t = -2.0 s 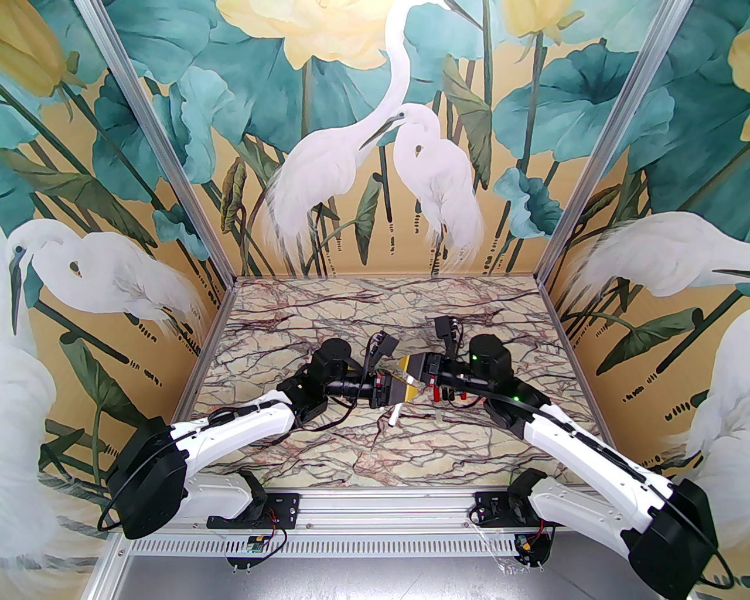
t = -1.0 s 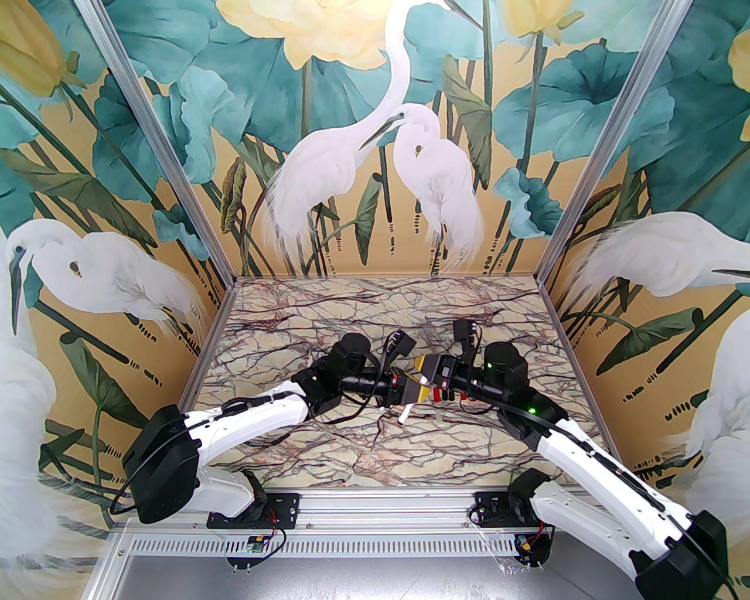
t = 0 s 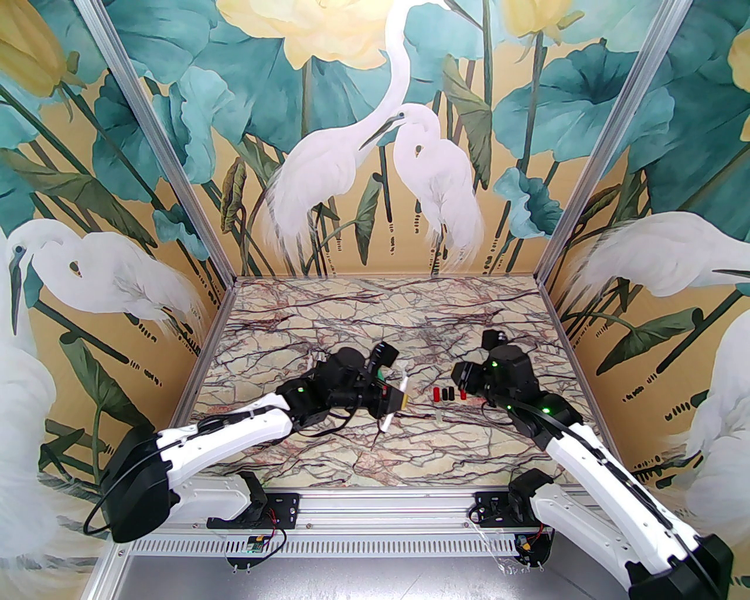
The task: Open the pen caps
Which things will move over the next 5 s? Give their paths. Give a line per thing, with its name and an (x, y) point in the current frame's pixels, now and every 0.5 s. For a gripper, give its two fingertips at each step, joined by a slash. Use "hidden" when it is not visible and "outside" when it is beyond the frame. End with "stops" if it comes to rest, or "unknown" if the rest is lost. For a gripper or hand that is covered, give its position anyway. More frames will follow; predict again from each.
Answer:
white pen: (395, 403) (389, 401) (384, 400) (384, 402) (384, 403) (379, 399) (374, 395) (359, 383) (354, 381) stops
left gripper: (407, 401)/(404, 404) (401, 398)/(399, 401) (396, 395)/(394, 399) (396, 397)/(394, 400) (396, 398)/(394, 402) (390, 394)/(388, 398) (384, 390)/(382, 394) (362, 383)/(357, 384) (356, 381)/(352, 381) (357, 377)/(352, 377) (360, 374)/(350, 374)
right gripper: (452, 371)/(454, 376) (447, 392)/(449, 396) (442, 411)/(445, 413) (440, 413)/(446, 415) (439, 415)/(448, 416) (436, 403)/(442, 408) (432, 391)/(437, 401) stops

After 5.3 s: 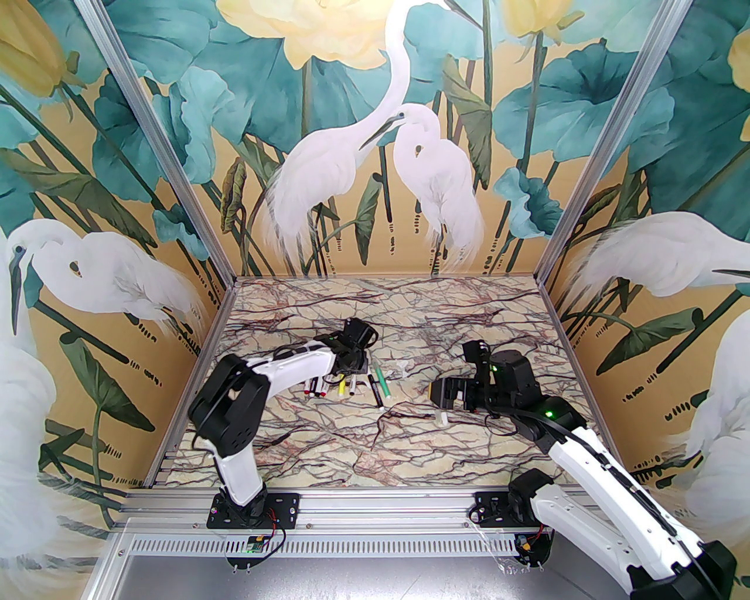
black pen with white ends: (375, 390) (375, 390) (375, 390) (374, 391) (369, 392) (369, 393) (370, 390) (380, 391) (393, 397) (406, 403) (407, 403)
white pen cap: (369, 371) (369, 371) hidden hidden hidden hidden (376, 363) (384, 367) (399, 373) (414, 379) (415, 380)
left gripper: (361, 373)/(349, 373) (369, 382)/(359, 382) (378, 386)/(367, 387) (379, 388)/(369, 389) (373, 391)/(367, 391) (372, 391)/(366, 391) (375, 386)/(370, 388) (385, 385)/(381, 389) (398, 392)/(395, 395) (412, 398)/(409, 402) (412, 398)/(410, 402)
right gripper: (430, 388)/(432, 398) (430, 388)/(432, 398) (430, 388)/(432, 398) (430, 388)/(432, 398) (430, 388)/(432, 398) (430, 388)/(432, 398) (428, 382)/(431, 393) (422, 374)/(425, 385) (414, 369)/(418, 381) (406, 365)/(411, 376) (405, 364)/(410, 376)

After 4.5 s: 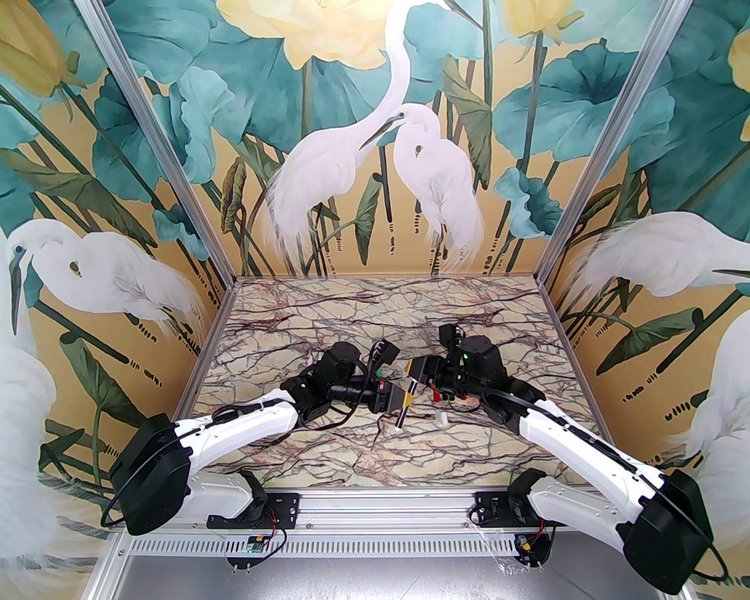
black pen with white ends: (407, 403) (407, 403) (407, 402) (408, 401) (407, 400) (406, 400) (407, 399) (413, 400) (420, 406) (406, 408) (377, 390)
left gripper: (412, 398)/(410, 402) (412, 398)/(410, 402) (413, 397)/(411, 400) (414, 395)/(411, 398) (417, 394)/(414, 397) (420, 392)/(417, 396) (423, 391)/(421, 395) (430, 393)/(427, 397) (435, 405)/(431, 409) (420, 407)/(417, 411) (390, 387)/(388, 390)
right gripper: (405, 364)/(410, 376) (405, 364)/(410, 376) (406, 366)/(410, 374) (407, 367)/(409, 373) (407, 365)/(409, 370) (407, 363)/(409, 368) (408, 361)/(410, 365) (418, 358)/(420, 363) (436, 349)/(437, 354) (447, 354)/(448, 359) (448, 396)/(450, 400)

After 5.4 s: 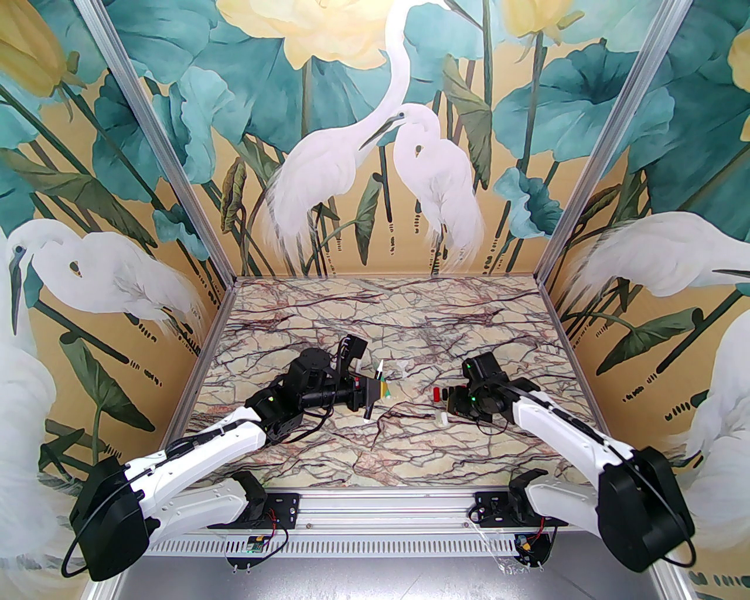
right gripper: (446, 405)/(450, 408) (446, 409)/(450, 411) (445, 411)/(449, 414) (445, 411)/(449, 414) (445, 410)/(449, 412) (448, 409)/(451, 411) (452, 410)/(457, 411) (455, 415)/(462, 415) (451, 411)/(461, 411) (444, 404)/(454, 405) (436, 395)/(445, 399)

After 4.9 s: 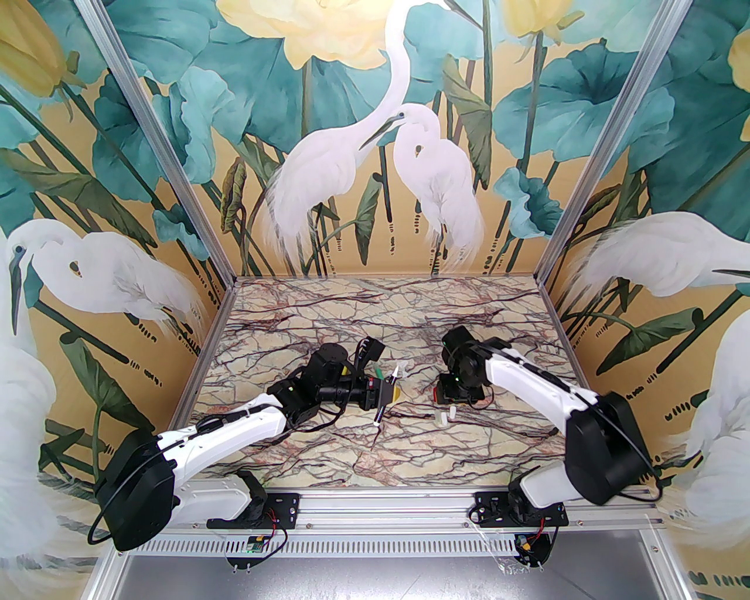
black pen with white ends: (387, 396) (381, 394) (373, 390) (367, 384) (366, 379) stops
left gripper: (400, 391)/(397, 395) (394, 389)/(391, 393) (384, 384)/(381, 388) (372, 383)/(366, 384) (368, 380)/(362, 380) (368, 375)/(362, 375) (368, 375)/(362, 375) (369, 376)/(360, 375) (370, 373)/(359, 371) (376, 374)/(365, 373) (384, 377)/(373, 378)

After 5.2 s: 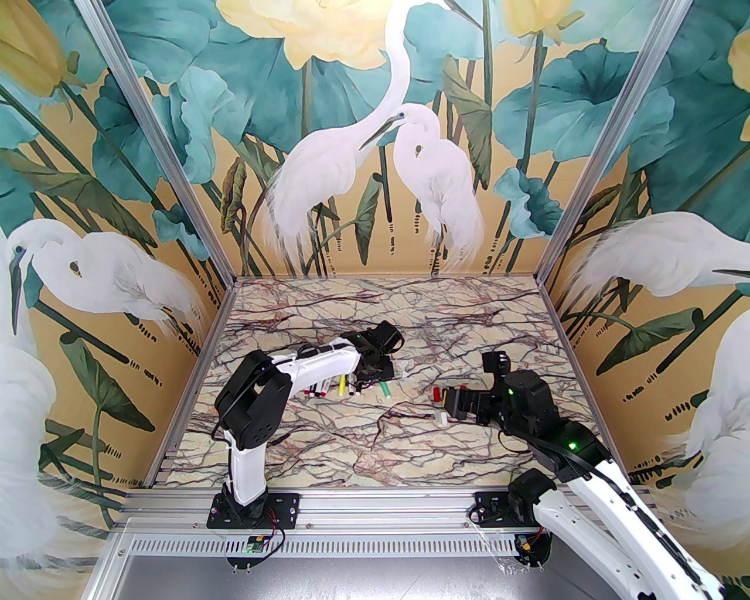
green pen: (382, 381) (382, 381) (379, 381) (380, 380) (384, 378) (390, 380) (407, 394) (415, 397) stops
left gripper: (387, 379)/(376, 380) (388, 379)/(376, 380) (383, 379)/(375, 380) (383, 379)/(377, 379) (387, 377)/(381, 377) (394, 378)/(389, 379) (413, 390)/(411, 393) (421, 392)/(419, 395) stops
right gripper: (443, 396)/(445, 407) (443, 396)/(445, 407) (443, 396)/(445, 407) (442, 395)/(444, 405) (441, 392)/(443, 403) (436, 385)/(439, 396) (421, 365)/(425, 376) (413, 363)/(417, 375) stops

